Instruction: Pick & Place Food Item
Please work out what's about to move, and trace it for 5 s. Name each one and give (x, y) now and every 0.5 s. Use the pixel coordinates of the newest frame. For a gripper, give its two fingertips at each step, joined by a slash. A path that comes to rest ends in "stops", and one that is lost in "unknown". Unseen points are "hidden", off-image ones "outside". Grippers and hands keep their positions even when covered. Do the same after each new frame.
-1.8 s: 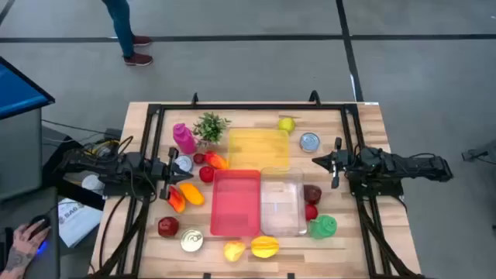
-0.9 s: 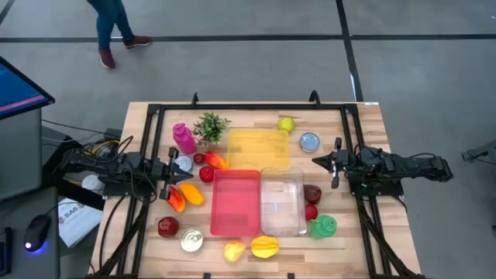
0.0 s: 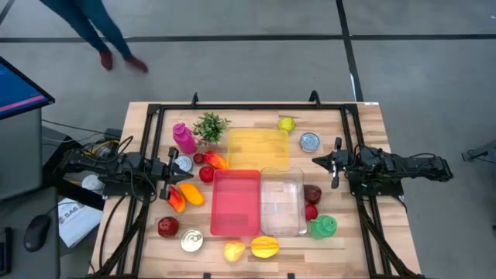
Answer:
robot's left gripper: (194, 176)/(193, 176) (194, 176)/(193, 176) (194, 176)/(193, 176) (194, 176)/(193, 176) (193, 177)/(193, 177) (193, 176)/(193, 176) (192, 165)/(192, 165) stops
robot's right gripper: (312, 160)/(312, 159) (312, 160)/(312, 159) (312, 160)/(312, 159) (312, 159)/(312, 159) (312, 159)/(312, 159) (312, 159)/(312, 159) (314, 155)/(314, 155) (318, 145)/(318, 145) (315, 136)/(316, 136) (314, 131)/(314, 131) (319, 130)/(319, 130)

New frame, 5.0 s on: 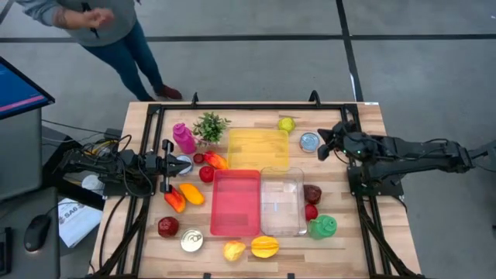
robot's left gripper: (191, 164)/(191, 164) (191, 164)/(191, 164) (191, 164)/(191, 164) (191, 164)/(191, 164) (191, 164)/(191, 164) (191, 164)/(191, 164) (187, 147)/(187, 147) (183, 136)/(184, 137) (174, 126)/(184, 134) (171, 124)/(184, 134) (167, 122)/(181, 130)
robot's right gripper: (319, 130)/(319, 130) (325, 121)/(325, 121) (327, 117)/(327, 117) stops

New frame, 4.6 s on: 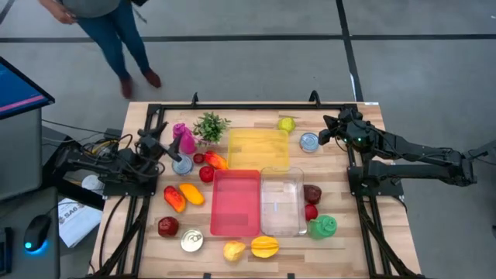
robot's left gripper: (168, 122)/(182, 131) (167, 122)/(181, 130) (170, 119)/(184, 128) (175, 122)/(188, 131) stops
robot's right gripper: (324, 116)/(324, 116) (325, 115)/(325, 115) (317, 115)/(317, 115) (315, 117)/(315, 117) stops

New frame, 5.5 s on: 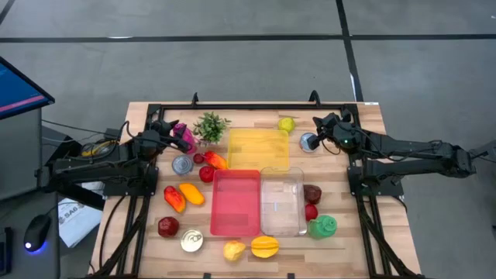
pink bottle: (184, 139) (185, 139) (185, 139) (185, 138) (184, 133) (181, 121) (184, 112) (198, 113) (218, 114) (227, 121) (233, 129)
robot's left gripper: (179, 121)/(186, 125) (181, 122)/(184, 124) (181, 122)/(184, 124) (181, 122)/(183, 124) (182, 118)/(184, 119) (177, 110)/(179, 111) (173, 101)/(175, 103) (183, 107)/(185, 109) (210, 105)/(212, 107) (234, 111)/(236, 113) (242, 118)/(244, 120)

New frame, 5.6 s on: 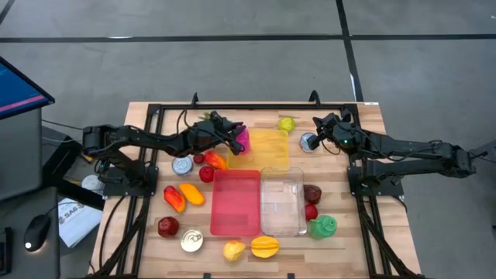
robot's left gripper: (243, 124)/(244, 126) (241, 120)/(242, 122) (240, 119)/(243, 123) (239, 115)/(246, 124) (234, 106)/(243, 119) (219, 113)/(227, 128) (212, 117)/(218, 132) (214, 131)/(218, 140) (213, 138)/(216, 145) (209, 144)/(211, 150) (209, 145)/(210, 150)

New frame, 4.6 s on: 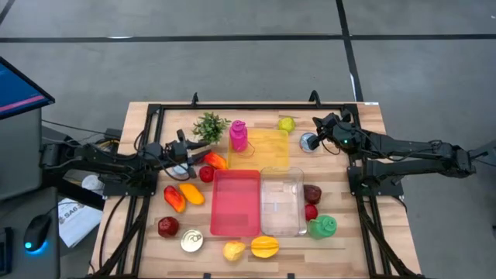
robot's right gripper: (313, 118)/(313, 118) (311, 115)/(311, 115) (302, 111)/(302, 111) (294, 106)/(294, 106) (291, 105)/(292, 105) (291, 105)/(301, 100) (290, 101)/(303, 95) (290, 100)/(306, 96) (281, 111)/(296, 108) (278, 119)/(293, 117) (276, 128)/(291, 125)

